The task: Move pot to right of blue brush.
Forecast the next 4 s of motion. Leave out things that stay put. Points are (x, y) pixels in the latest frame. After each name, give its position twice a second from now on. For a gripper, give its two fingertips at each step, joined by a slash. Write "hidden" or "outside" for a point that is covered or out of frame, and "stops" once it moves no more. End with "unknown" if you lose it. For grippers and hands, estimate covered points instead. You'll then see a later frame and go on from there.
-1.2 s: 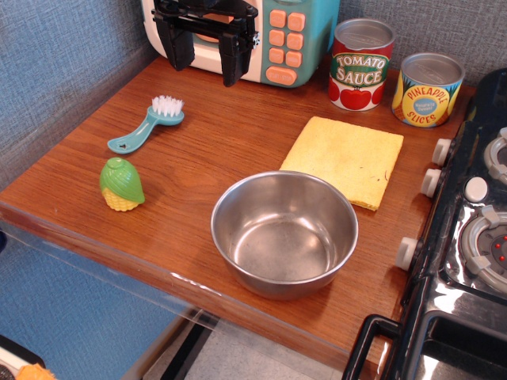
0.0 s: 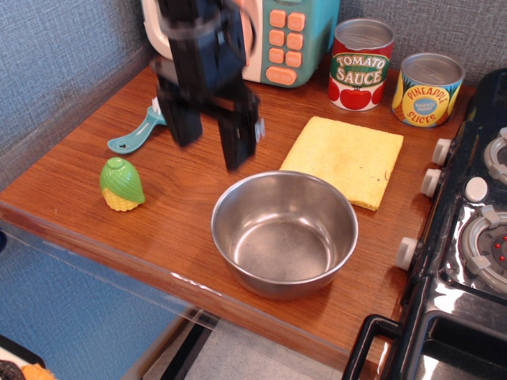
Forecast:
silver metal pot: (284, 234) (285, 235) (291, 238) (304, 242) (289, 197) (243, 110) (217, 112) (220, 121) (223, 127)
black robot gripper: (188, 143)/(235, 168) (211, 199)/(260, 227) (220, 225)/(259, 245) (231, 231)/(245, 238) (221, 183)/(234, 190) (183, 108)/(195, 114) (161, 110)/(178, 115) (161, 113)/(190, 118) (165, 93)/(207, 105)

